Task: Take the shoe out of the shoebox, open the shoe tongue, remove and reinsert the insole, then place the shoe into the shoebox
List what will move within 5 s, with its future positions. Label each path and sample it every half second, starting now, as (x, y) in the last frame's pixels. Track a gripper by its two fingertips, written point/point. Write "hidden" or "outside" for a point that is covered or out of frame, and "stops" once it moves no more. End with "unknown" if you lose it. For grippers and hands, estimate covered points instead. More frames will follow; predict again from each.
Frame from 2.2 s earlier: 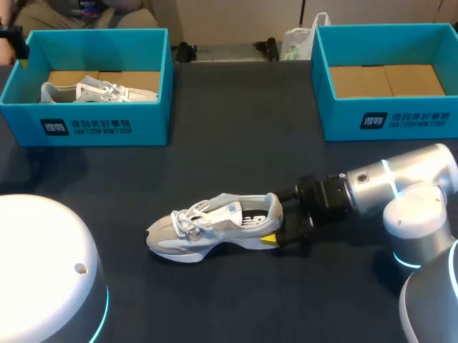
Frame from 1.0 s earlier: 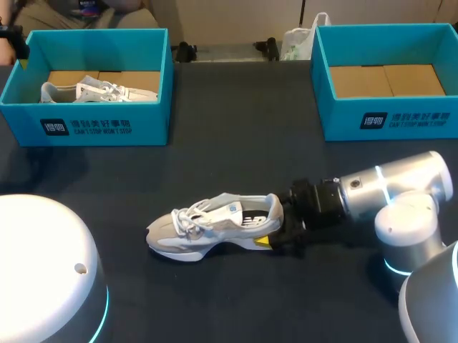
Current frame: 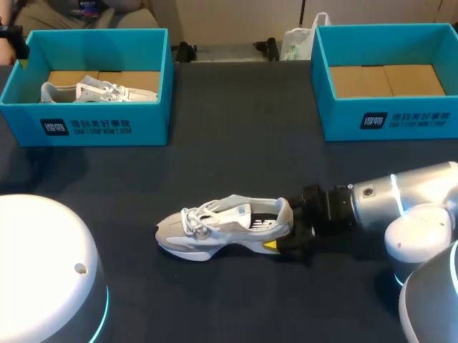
robot's left gripper: (22, 66)/outside (41, 64)/outside (59, 76)/(19, 94) (91, 91)/(63, 114) (94, 102)/(87, 125) (115, 119)/(133, 141) (132, 144)/(168, 157) (168, 167)/(212, 171) (189, 182)/(232, 184) (213, 194)/(254, 197) (221, 202)/(259, 209)

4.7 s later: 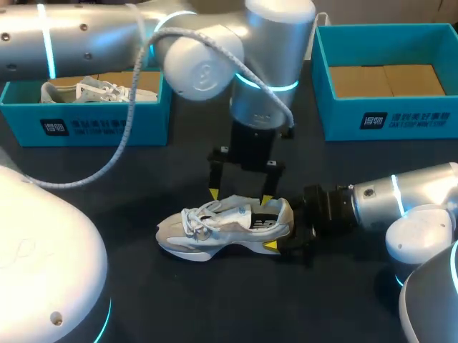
robot's left gripper: (219, 198)/(259, 202) (219, 205)/(257, 212) (212, 212)/(248, 221) (212, 213)/(238, 220) (213, 212)/(226, 215) (211, 210)/(212, 210) (186, 211)/(188, 211) (176, 227)/(179, 226) (145, 229)/(173, 218) (155, 210)/(178, 201) (164, 173)/(188, 172)

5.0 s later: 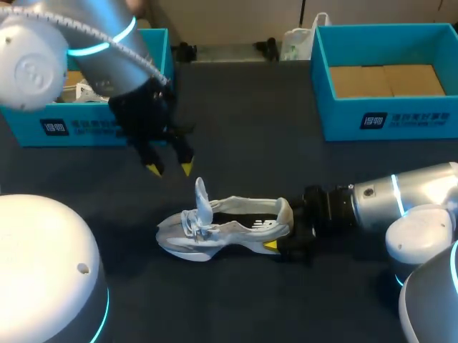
robot's left gripper: (164, 173)/(188, 172) (186, 159)/(198, 165) (211, 161)/(211, 162) (236, 176)/(236, 177) (237, 191)/(237, 191) (250, 203)/(250, 204) (258, 217)/(258, 217) (258, 223)/(258, 223) (245, 228)/(245, 229) (235, 236)/(235, 236) (238, 229)/(237, 242)

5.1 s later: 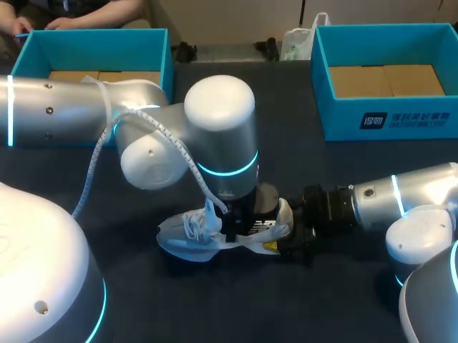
blue and black insole: (228, 230) (228, 229) (229, 226) (229, 224) stops
robot's left gripper: (238, 228)/(237, 241) (237, 221)/(237, 233) (239, 220)/(239, 221) (236, 213)/(236, 214) (238, 207)/(238, 208) (234, 201)/(234, 202) (233, 204)/(233, 208) (233, 202)/(233, 211) (234, 203)/(232, 216) (241, 205)/(239, 217) (247, 200)/(244, 214)

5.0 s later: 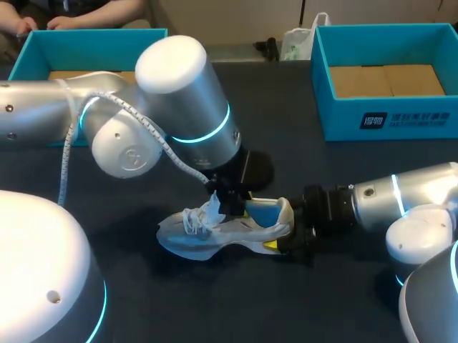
blue and black insole: (228, 221) (228, 221) (229, 217) (227, 211) (236, 210) (247, 211) stops
robot's left gripper: (247, 200)/(244, 214) (253, 200)/(249, 216) (251, 203)/(251, 205) (242, 196)/(242, 198) (254, 195)/(255, 197) (270, 200)/(271, 202) (269, 191)/(274, 210) (258, 193)/(263, 212) (255, 198)/(261, 217) (258, 200)/(267, 217) (257, 202)/(266, 219)

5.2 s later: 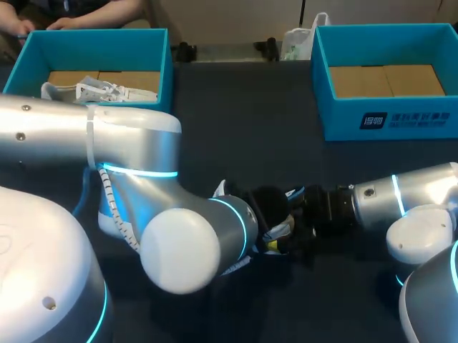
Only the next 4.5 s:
blue and black insole: (248, 214) (248, 214) (250, 211) (264, 195) (289, 170) (302, 148) (291, 131) (278, 114) (260, 102) (248, 95)
robot's left gripper: (257, 202)/(265, 219) (260, 202)/(267, 215) (266, 205)/(267, 206) (281, 186)/(282, 187) (308, 156)/(309, 157) (316, 138)/(317, 139) (303, 123)/(304, 124) (294, 98)/(295, 99) (278, 80)/(279, 80) (260, 71)/(260, 72)

